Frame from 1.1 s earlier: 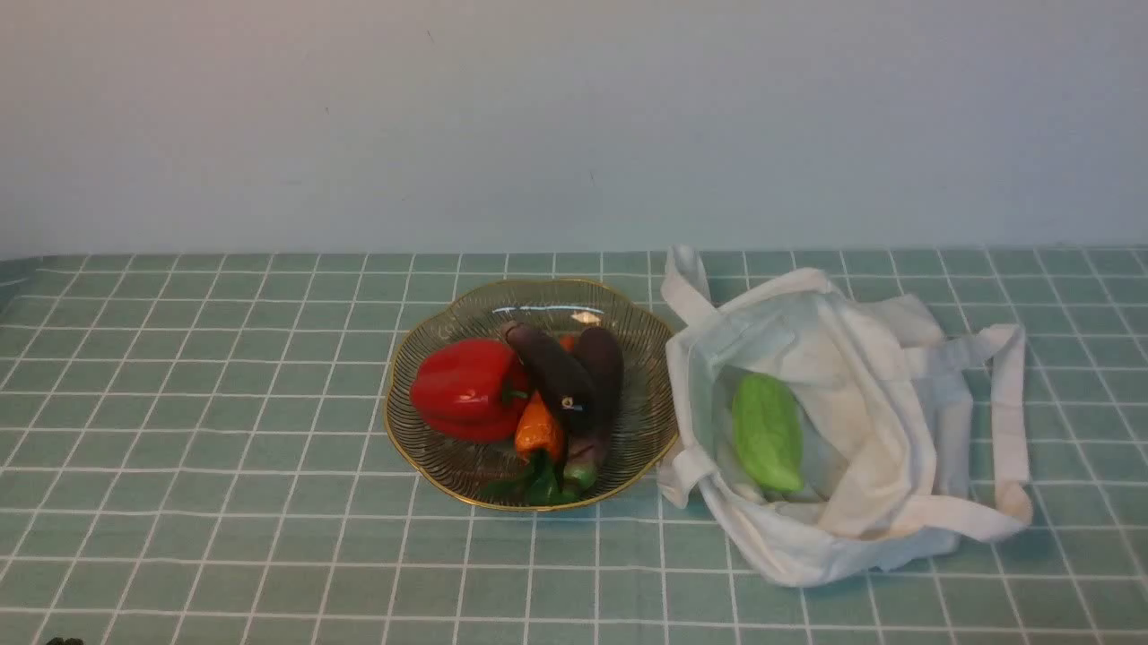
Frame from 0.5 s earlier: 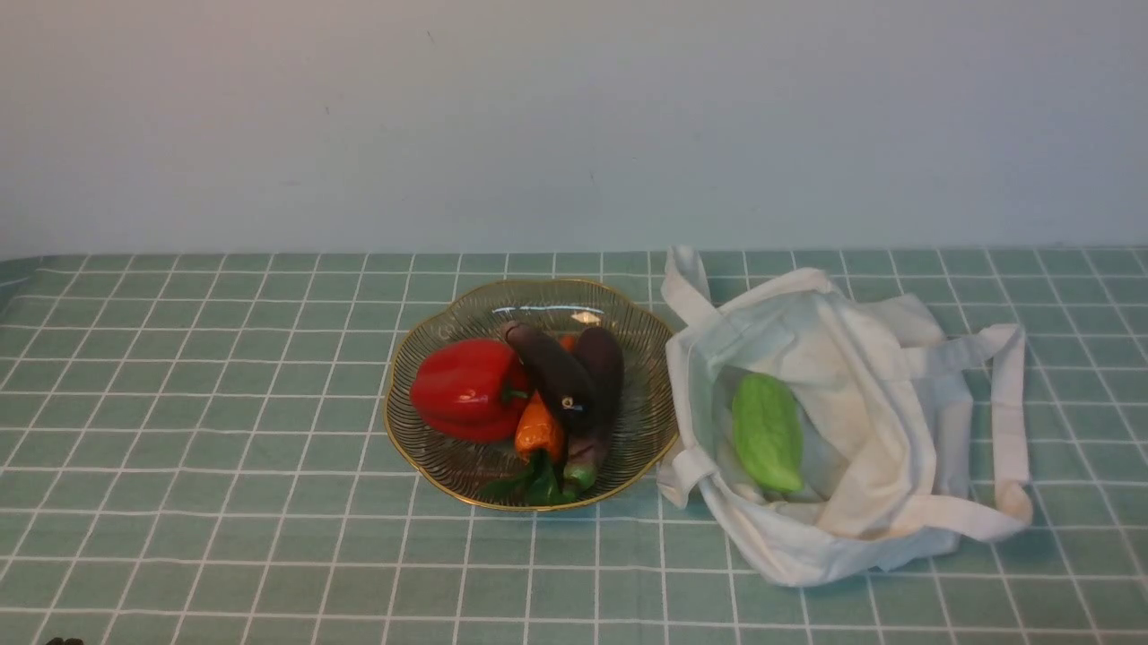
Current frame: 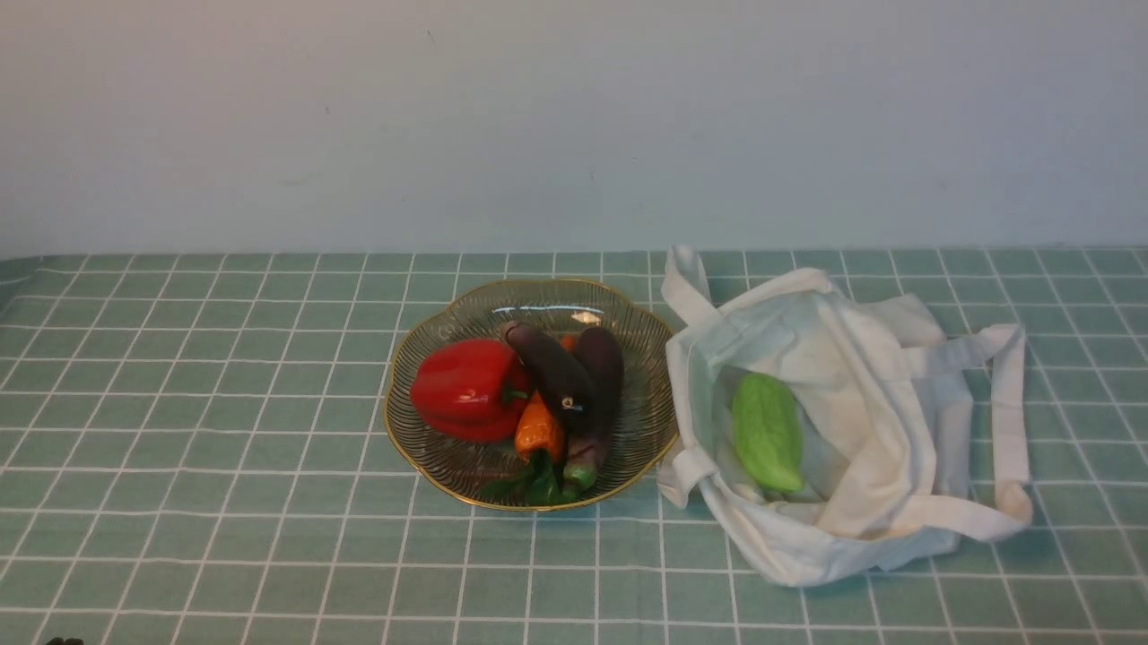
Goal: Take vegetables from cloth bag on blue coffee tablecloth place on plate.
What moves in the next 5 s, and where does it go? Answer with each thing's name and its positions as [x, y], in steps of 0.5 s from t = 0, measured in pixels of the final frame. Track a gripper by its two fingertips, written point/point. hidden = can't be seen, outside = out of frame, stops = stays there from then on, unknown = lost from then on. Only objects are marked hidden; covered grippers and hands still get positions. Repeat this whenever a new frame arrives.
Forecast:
green ridged gourd: [768, 434] [768, 434] [768, 434] [768, 434] [768, 434] [768, 434] [768, 434] [768, 434] [773, 439] [751, 421] [674, 360]
robot's right gripper: outside outside outside outside outside outside [1015, 514]/[1021, 514] [782, 413]/[830, 412] [745, 448]/[809, 449] [803, 435]/[858, 431] [777, 331]/[835, 331]

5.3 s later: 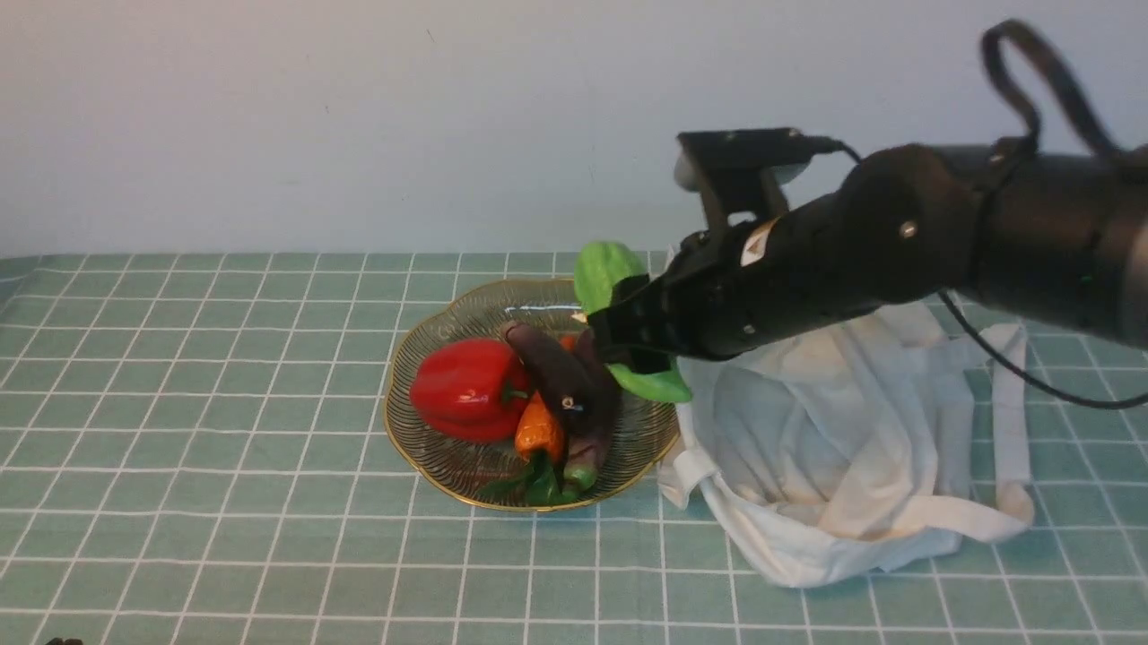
green ridged gourd: [628, 322] [608, 349] [635, 366] stops
robot's right gripper: [607, 342]/[658, 332] [551, 352]/[632, 332] [536, 235]/[623, 201] outside outside outside outside outside outside outside outside

